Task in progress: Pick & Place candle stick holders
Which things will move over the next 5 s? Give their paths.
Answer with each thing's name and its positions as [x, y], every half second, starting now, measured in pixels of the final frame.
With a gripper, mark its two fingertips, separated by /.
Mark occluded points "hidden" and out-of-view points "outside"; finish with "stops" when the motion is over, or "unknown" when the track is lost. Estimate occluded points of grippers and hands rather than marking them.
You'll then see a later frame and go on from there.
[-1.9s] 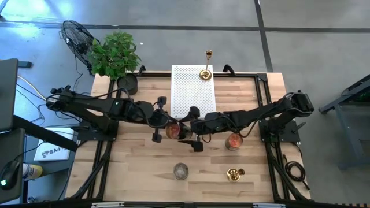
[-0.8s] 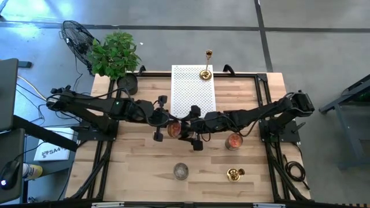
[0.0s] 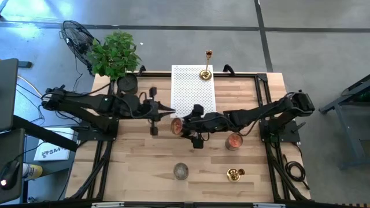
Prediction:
red candle in glass holder: [179, 127] [200, 106] [206, 105] [211, 104] [209, 103] [206, 101] [206, 101] [205, 103] [205, 101] [200, 100] [198, 100]
robot's left gripper: [175, 110]/[175, 111] [161, 106]/[161, 107] [159, 109]/[159, 110] [158, 110]/[158, 111] [160, 112]/[160, 113] stops
robot's right gripper: [181, 135]/[181, 120] [198, 114]/[204, 99] [215, 106]/[222, 93] [211, 111]/[216, 98] [203, 112]/[207, 100] [202, 108]/[206, 97] [202, 109]/[205, 98] [202, 112]/[204, 101] [202, 108]/[205, 97] [196, 108]/[198, 96] [195, 108]/[198, 97]

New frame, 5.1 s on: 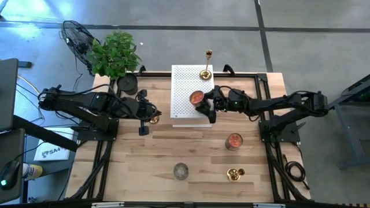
robot's left gripper: [162, 113]/[162, 113] [162, 113]/[162, 113] [161, 113]/[162, 114] [161, 113]/[161, 114] [161, 113]/[161, 113] [161, 114]/[161, 115] [161, 114]/[161, 115] [161, 114]/[161, 115] [166, 116]/[166, 117] [169, 119]/[169, 119] [169, 119]/[169, 119]
robot's right gripper: [195, 109]/[198, 97] [196, 110]/[199, 97] [196, 109]/[200, 96] [204, 111]/[207, 97] [212, 122]/[214, 107] [221, 144]/[217, 128] [224, 142]/[218, 125] [230, 155]/[223, 140] [239, 163]/[234, 145] [235, 172]/[232, 154] [235, 175]/[240, 160]

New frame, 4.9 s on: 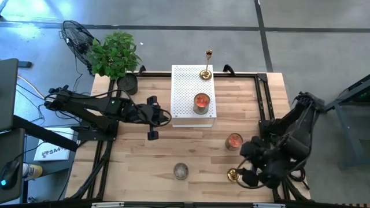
robot's right gripper: [236, 171]/[240, 156] [238, 167]/[248, 156] [233, 172]/[244, 161] [238, 178]/[250, 169] [234, 178]/[245, 168] [234, 178]/[244, 169] [236, 181]/[246, 171] [233, 179]/[243, 170] [231, 181]/[241, 172] [232, 178]/[242, 169] [235, 177]/[244, 169]

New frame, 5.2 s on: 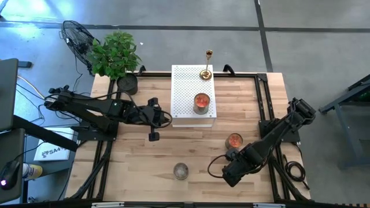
gold candlestick holder: hidden hidden hidden hidden [220, 164] [213, 155] [203, 144] [201, 142] [196, 141] [186, 138] [180, 135]
robot's left gripper: [169, 120]/[169, 121] [169, 120]/[169, 121] [169, 120]/[169, 121] [169, 120]/[169, 120] [170, 118]/[170, 119] [173, 124]/[173, 124] [173, 128]/[173, 129] [173, 128]/[172, 131] [176, 128]/[173, 138] [182, 134]/[178, 143] [188, 134]/[185, 144]
robot's right gripper: [236, 177]/[244, 170] [237, 177]/[243, 171] [238, 175]/[241, 171] [236, 173]/[239, 169] [230, 168]/[233, 164] [218, 154]/[221, 149] [214, 149]/[216, 144] [213, 147]/[214, 142] [207, 147]/[208, 141] [198, 142]/[199, 137] [194, 141]/[194, 135]

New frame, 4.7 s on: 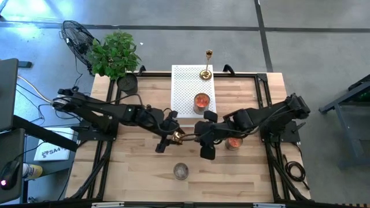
gold candlestick holder: [182, 136] [179, 135] [178, 135] [178, 135] [178, 134] [177, 132] [171, 112] [164, 92] [169, 62] [183, 65] [182, 65]
robot's left gripper: [186, 135]/[183, 144] [188, 133]/[186, 143] [190, 134]/[188, 144] [189, 136]/[188, 142] [189, 135]/[189, 136] [187, 135]/[187, 136] [187, 128]/[187, 129] [169, 86]/[169, 86] [175, 58]/[175, 58] [188, 61]/[188, 62] [189, 68]/[189, 68]
robot's right gripper: [195, 140]/[196, 135] [193, 141]/[193, 135] [192, 140]/[192, 135] [192, 141]/[192, 135] [191, 139]/[192, 134] [189, 143]/[190, 130] [207, 135]/[210, 119] [217, 147]/[222, 130] [213, 138]/[221, 123] [211, 133]/[220, 120] [210, 130]/[219, 118]

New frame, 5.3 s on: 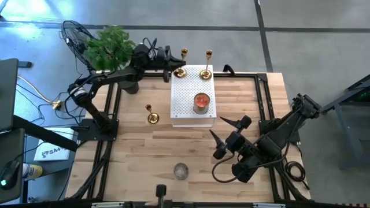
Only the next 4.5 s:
gold candlestick holder: [182, 65] [179, 66] [183, 70] [187, 74] [191, 80] [191, 78] [190, 73] [190, 68] stops
green potted plant: [113, 57] [115, 54] [117, 56] [119, 57] stops
robot's left gripper: [186, 63]/[186, 63] [183, 63]/[183, 64] [189, 69]/[189, 69] [191, 72]/[191, 72] [195, 77]/[195, 77] [196, 76]/[196, 77] [194, 67]/[194, 67] [191, 63]/[192, 63] stops

